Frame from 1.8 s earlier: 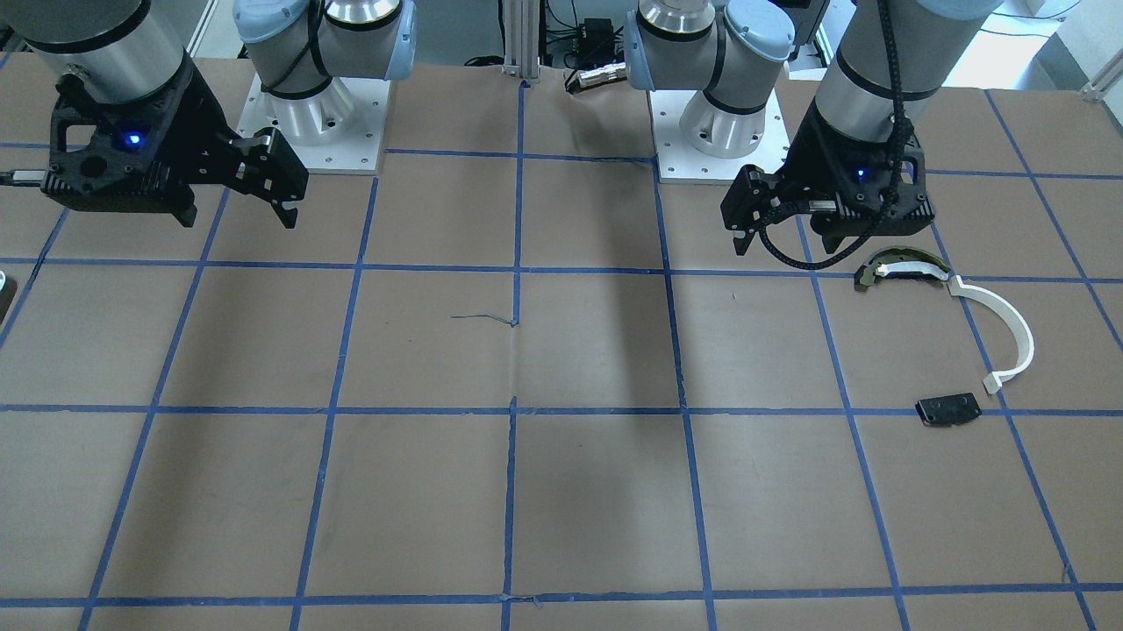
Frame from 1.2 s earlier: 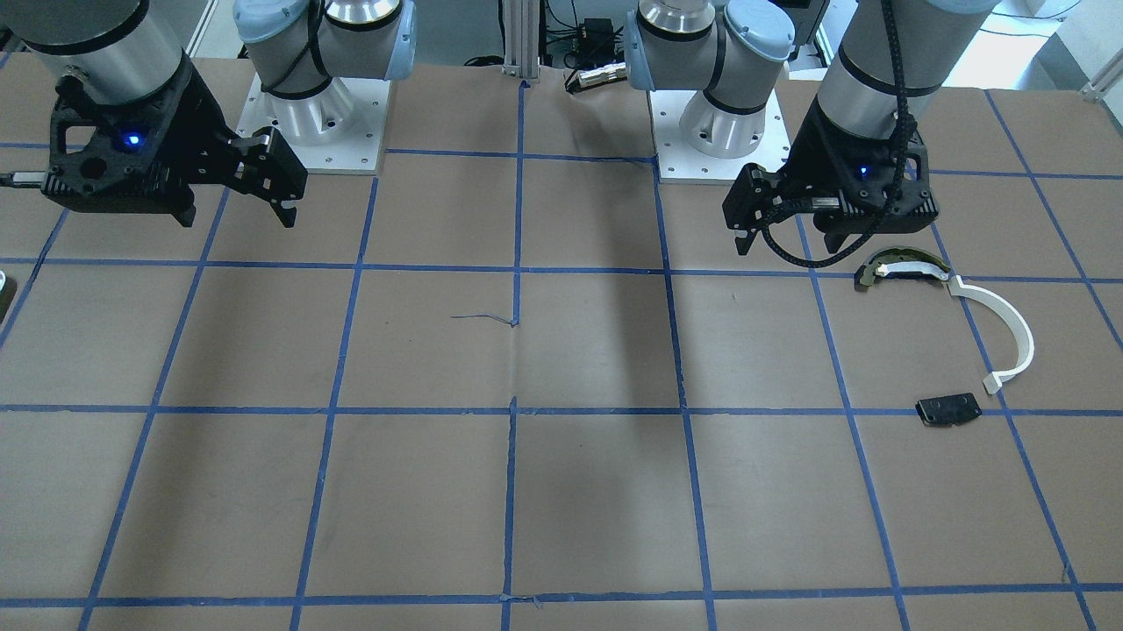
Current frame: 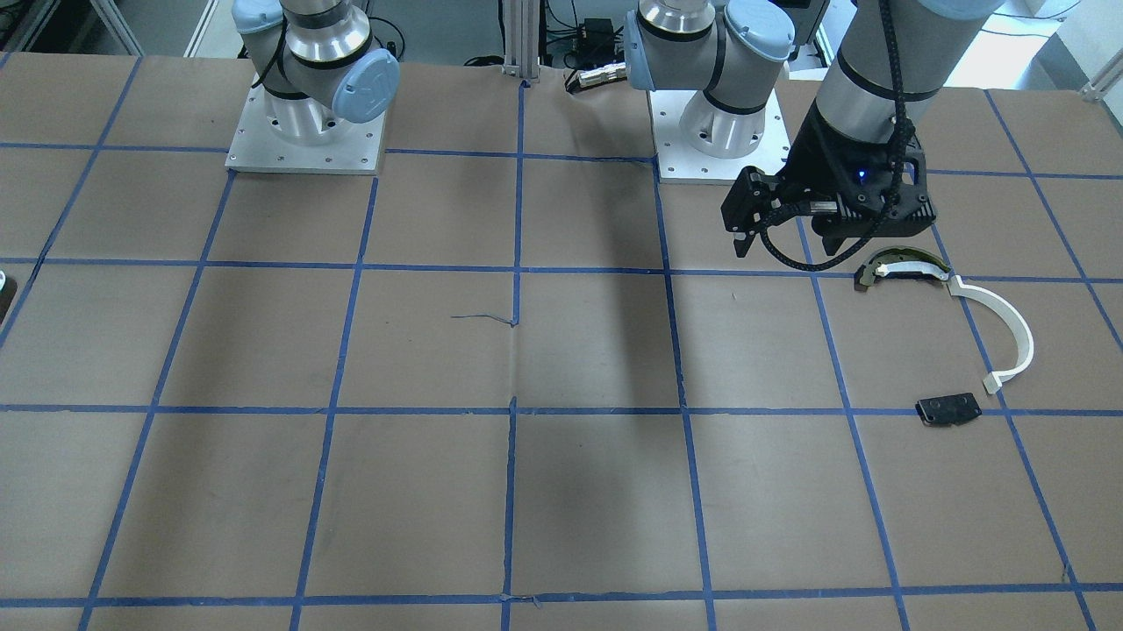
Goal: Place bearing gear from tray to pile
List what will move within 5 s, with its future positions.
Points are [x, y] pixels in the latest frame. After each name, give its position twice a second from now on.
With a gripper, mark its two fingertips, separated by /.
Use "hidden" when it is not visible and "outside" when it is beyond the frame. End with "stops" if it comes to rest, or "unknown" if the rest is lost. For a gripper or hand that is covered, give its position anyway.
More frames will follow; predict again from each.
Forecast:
robot's right gripper: outside outside outside outside outside outside outside outside [207, 399]/[187, 397] [482, 367]/[464, 367] [557, 356]/[541, 357]

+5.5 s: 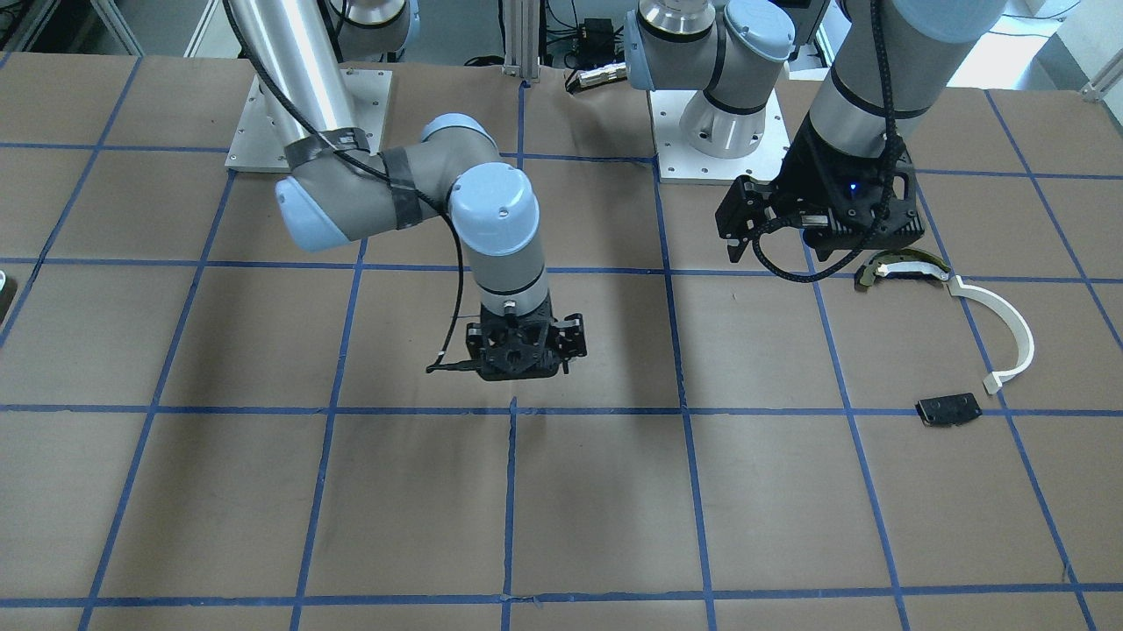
robot's left gripper: [814, 256]/[735, 257] [777, 290]/[702, 290] [667, 325]/[601, 300] [612, 362]/[562, 323] [594, 387]/[554, 344] [574, 382]/[538, 340] [564, 376]/[537, 343] [553, 365]/[546, 356] [560, 370]/[555, 363] [725, 405]/[716, 400] [902, 390]/[891, 387]
robot's right gripper: [560, 368]/[508, 372] [356, 378]/[282, 387] [69, 345]/outside outside outside outside outside outside outside outside [258, 422]/[240, 417]

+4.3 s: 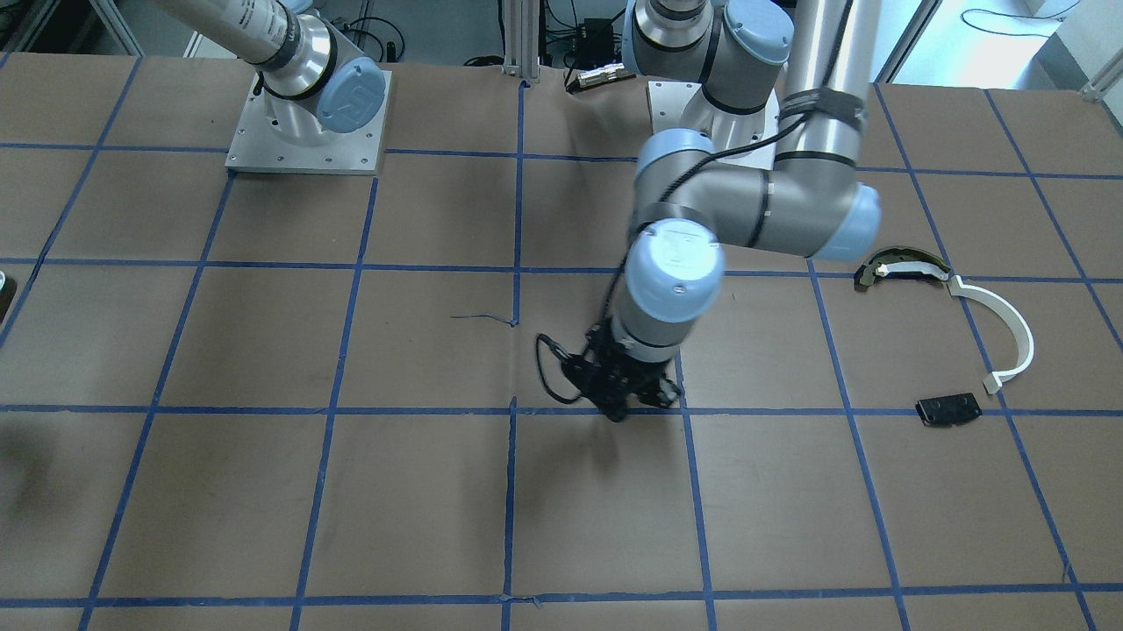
robot's left gripper: [623, 390]/[616, 383] [825, 402]/[814, 398] [960, 368]/[950, 367] [999, 337]/[989, 336] [984, 325]/[975, 324] [978, 317]/[961, 315] [996, 311]/[944, 303] [933, 352]/[870, 348] [794, 382]/[725, 376] [669, 383]/[602, 375] [623, 387]/[560, 375]
robot's right gripper: outside [83, 421]/[63, 419] [419, 400]/[402, 395] [579, 373]/[564, 369] [579, 367]/[540, 357] [394, 364]/[318, 359] [311, 228]/[219, 224] [313, 206]/[219, 199] [290, 227]/[199, 218] [280, 237]/[187, 227] [280, 240]/[186, 230]

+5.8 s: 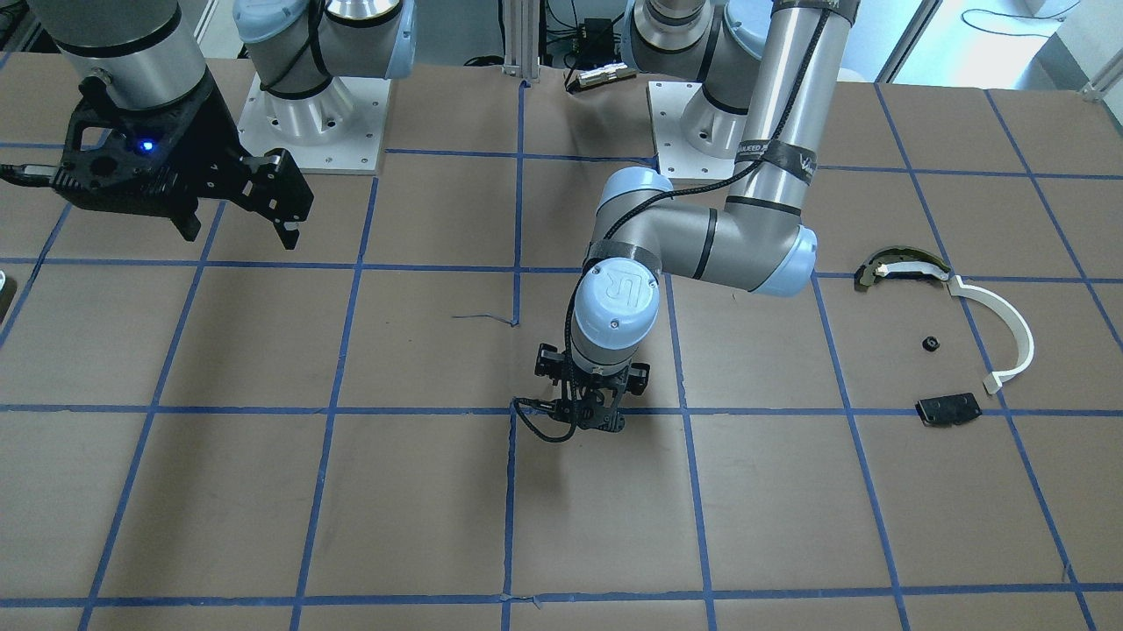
robot's left gripper: [612, 390]/[558, 379] [607, 387]/[563, 379] [602, 381]/[566, 374] [593, 374]/[578, 372] [647, 392]/[631, 390] [804, 406]/[788, 409] [921, 372]/[906, 376] [934, 341]/[920, 344] stops

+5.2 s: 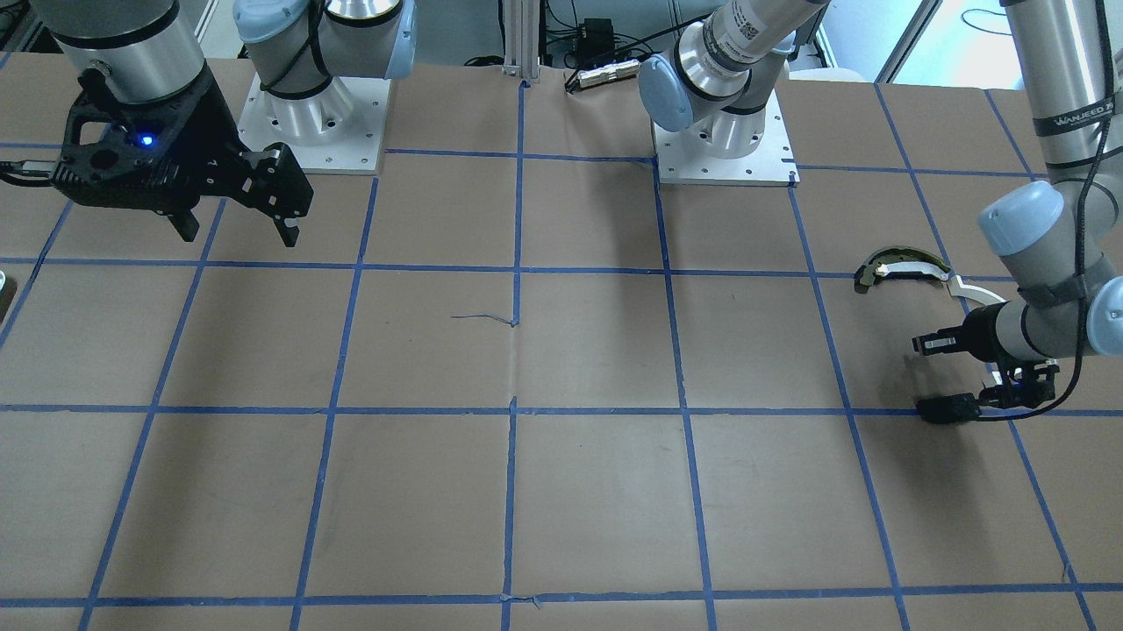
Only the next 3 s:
robot's left gripper: [927, 342]/[914, 344] [942, 339]/[905, 346] [961, 355]/[906, 364] [951, 374]/[879, 374] [872, 308]/[792, 308] [810, 271]/[730, 266] [814, 263]/[735, 259]

